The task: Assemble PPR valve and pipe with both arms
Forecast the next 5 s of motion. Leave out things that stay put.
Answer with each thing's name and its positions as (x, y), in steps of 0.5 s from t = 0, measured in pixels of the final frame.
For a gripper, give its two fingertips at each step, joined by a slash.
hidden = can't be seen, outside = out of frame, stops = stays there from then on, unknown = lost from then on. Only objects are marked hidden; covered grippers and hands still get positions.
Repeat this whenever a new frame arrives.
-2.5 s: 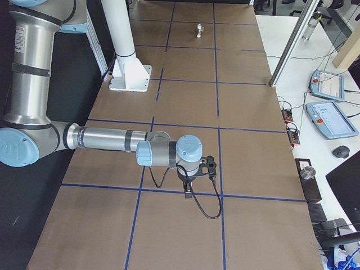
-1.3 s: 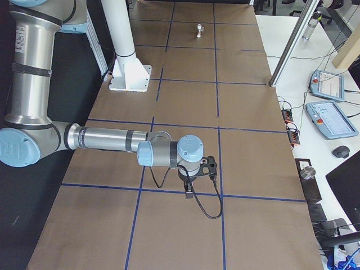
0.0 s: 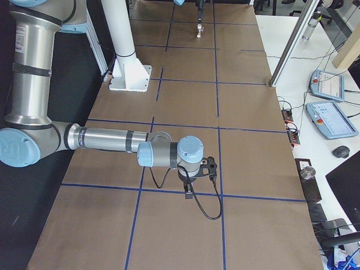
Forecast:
white PPR valve: (200, 30) (200, 30) (200, 30) (200, 30) (200, 30) (200, 30) (201, 30) (206, 32) (203, 52) (200, 66) (197, 73)
robot's left gripper: (201, 18)/(200, 23) (200, 23)/(199, 28) (199, 24)/(198, 29) (200, 24)/(199, 29) (200, 24)/(199, 29) (200, 26)/(200, 29) (201, 26)/(201, 28) (206, 27)/(206, 29) (202, 44)/(203, 47) (201, 63)/(202, 66) (198, 69)/(199, 72)

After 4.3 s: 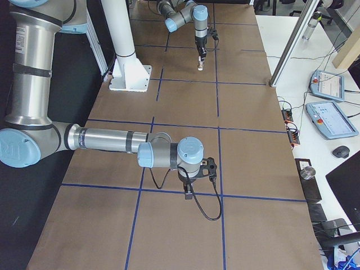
white PPR valve: (201, 64) (198, 70) (197, 75) stops
robot's left gripper: (201, 58)/(203, 61) (199, 67)/(200, 70) (197, 71)/(198, 74) (197, 70)/(198, 75) (197, 57)/(198, 65) (203, 27)/(200, 34) (207, 2)/(203, 7) outside outside stops
robot's right gripper: (186, 174)/(187, 194) (186, 175)/(187, 194) (185, 175)/(187, 194) (186, 175)/(187, 194) (187, 173)/(189, 193) (192, 164)/(195, 183) (196, 158)/(201, 176) (202, 138)/(205, 156) (197, 133)/(199, 148) (188, 141)/(189, 155) (184, 143)/(187, 157)

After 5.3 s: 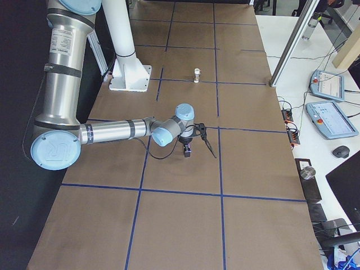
small metal pipe fitting: (187, 152) (189, 147) (192, 132) (199, 99) (205, 67) (201, 66) (198, 65) stops
robot's right gripper: (184, 143)/(186, 156) (185, 147)/(186, 152) (192, 129)/(192, 133) (204, 92)/(203, 96) (205, 64)/(203, 67) (202, 60)/(200, 62) (197, 63)/(195, 65) stops

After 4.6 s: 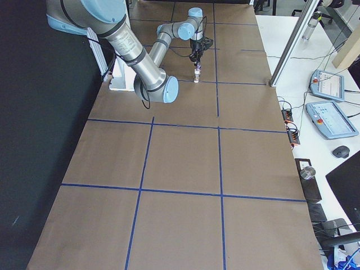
robot's right gripper: (198, 64)/(196, 66) (197, 65)/(195, 67) (197, 66)/(194, 68) (199, 67)/(196, 70) (201, 64)/(195, 70) (206, 63)/(201, 70) (220, 84)/(219, 94) (219, 129)/(223, 143) (192, 171)/(198, 190) (178, 179)/(182, 199) (180, 179)/(184, 199)

